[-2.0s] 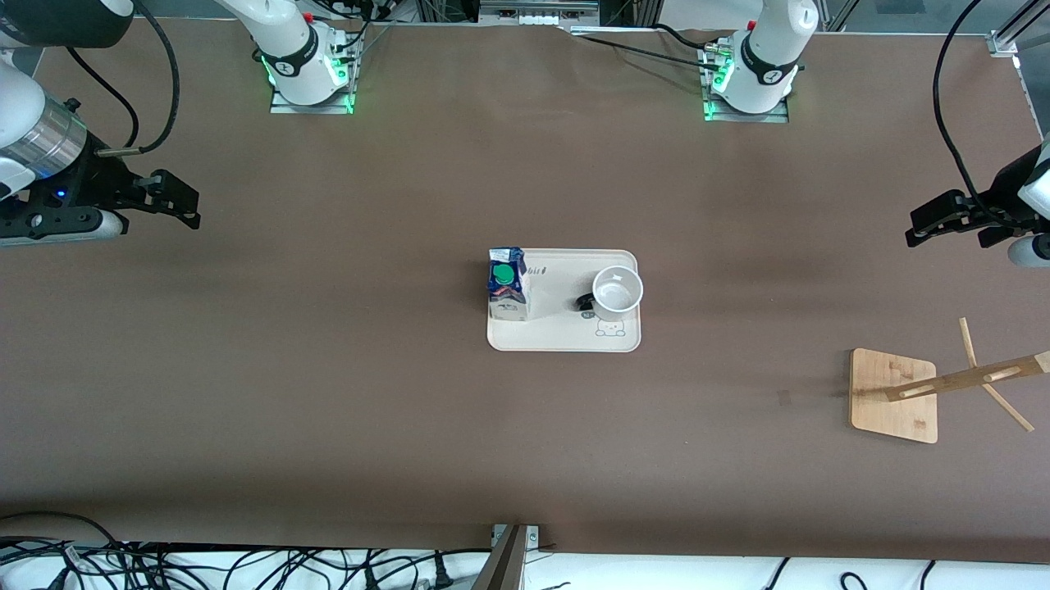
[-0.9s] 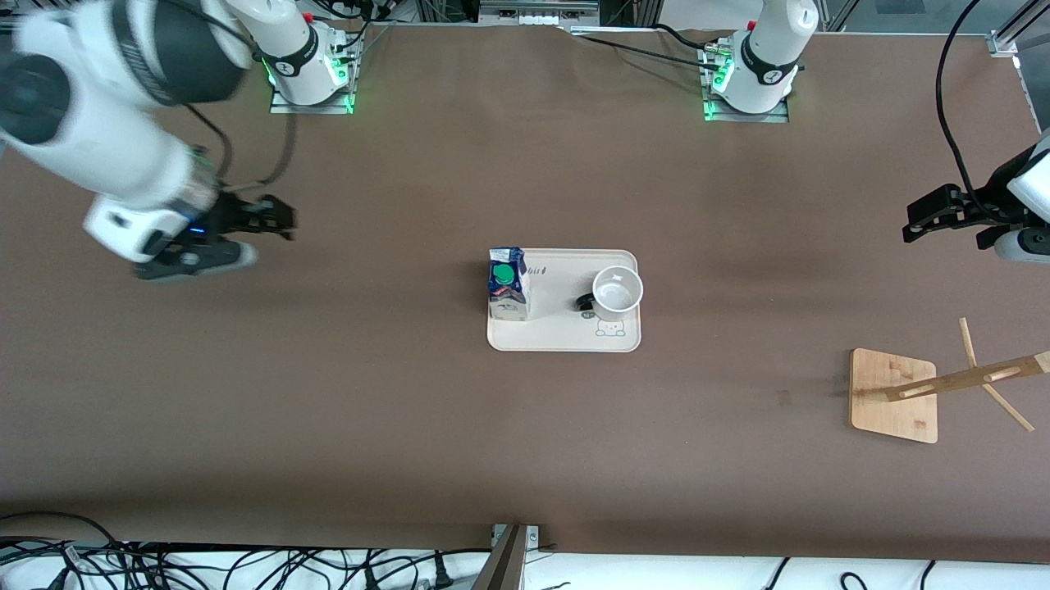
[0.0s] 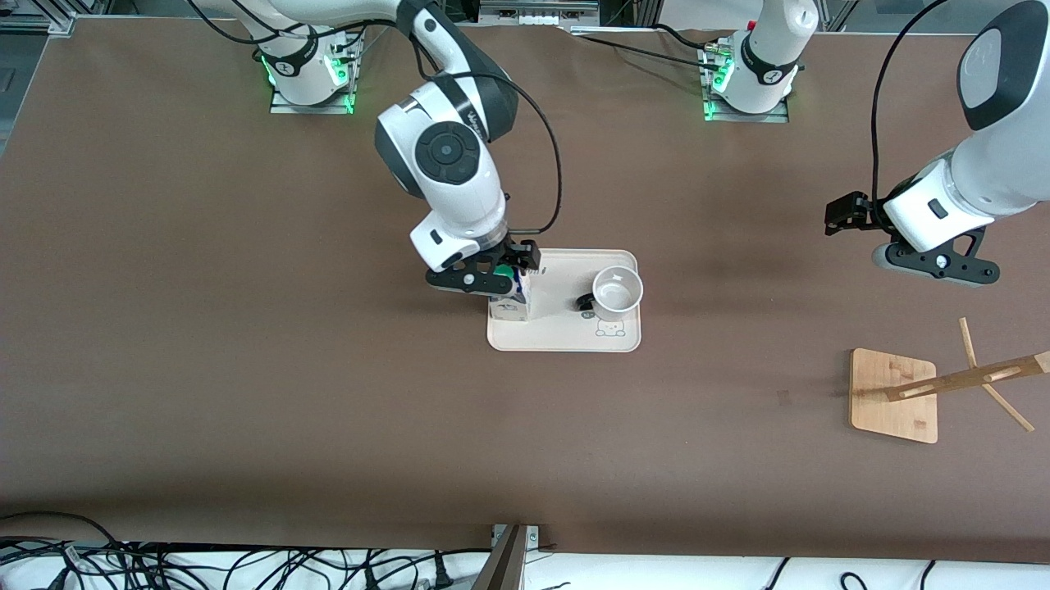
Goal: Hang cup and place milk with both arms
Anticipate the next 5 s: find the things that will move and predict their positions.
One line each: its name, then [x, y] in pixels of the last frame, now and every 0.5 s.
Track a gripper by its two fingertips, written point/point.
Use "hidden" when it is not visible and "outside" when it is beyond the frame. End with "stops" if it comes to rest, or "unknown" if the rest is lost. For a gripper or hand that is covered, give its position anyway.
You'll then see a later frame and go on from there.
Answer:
blue and white milk carton: [507, 284] [507, 284] [507, 284] [416, 298] [365, 307] [320, 315] [318, 308] stops
white smiley cup with black handle: [615, 293] [615, 293] [615, 293] [615, 293] [615, 293] [615, 293] [615, 293] [617, 290] [618, 289] [621, 287] [652, 306]
robot's left gripper: [829, 230]/[888, 242] [785, 238]/[839, 254] [711, 257]/[754, 274] [667, 259]/[707, 281] [635, 253]/[671, 283] [608, 257]/[639, 291] [590, 247]/[621, 278] [588, 241]/[619, 270] [597, 250]/[620, 272] [606, 263]/[609, 265] [606, 289]/[609, 292]
robot's right gripper: [472, 263]/[521, 270] [485, 264]/[532, 272] [499, 273]/[517, 276] [407, 280]/[428, 281] [299, 310]/[319, 309] [293, 309]/[315, 306] [286, 308]/[321, 304] [258, 310]/[308, 306] [171, 262]/[231, 259] [108, 234]/[172, 235] [116, 242]/[179, 244]

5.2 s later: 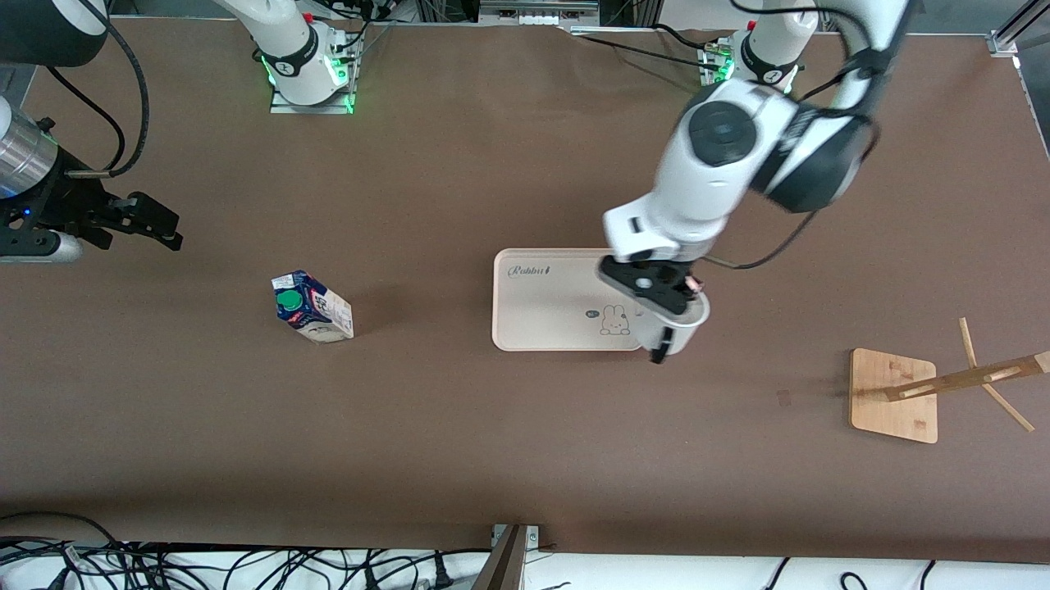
white smiley cup with black handle: [674, 321] [829, 354] [909, 364] [934, 362] [951, 361] [964, 361] [962, 369] [963, 384] stops
robot's left gripper: [644, 296]/[647, 298] [803, 334]/[808, 335] [884, 345]/[888, 345] [917, 343]/[921, 343] [922, 346]/[926, 346] [941, 344]/[944, 344] [931, 341]/[951, 343] [914, 311]/[966, 320] [886, 259]/[951, 264] [897, 252]/[965, 256] [890, 246]/[958, 252]

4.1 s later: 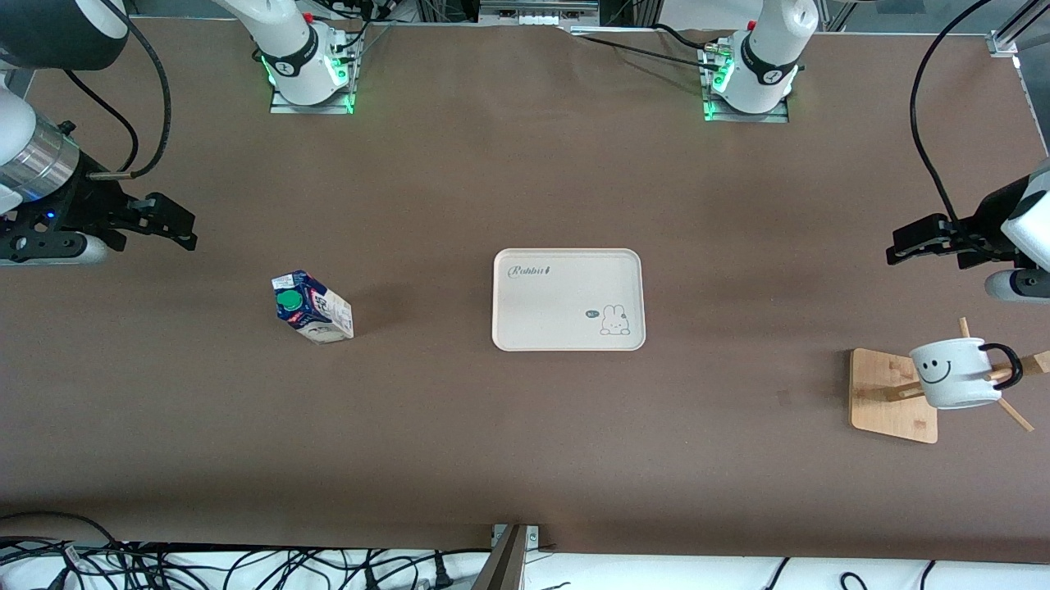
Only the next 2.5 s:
robot's left gripper: [889, 258]/[955, 262] [895, 250]/[963, 254] [892, 246]/[960, 251] [921, 242]/[987, 246] [921, 222]/[989, 224] [909, 220]/[977, 228]

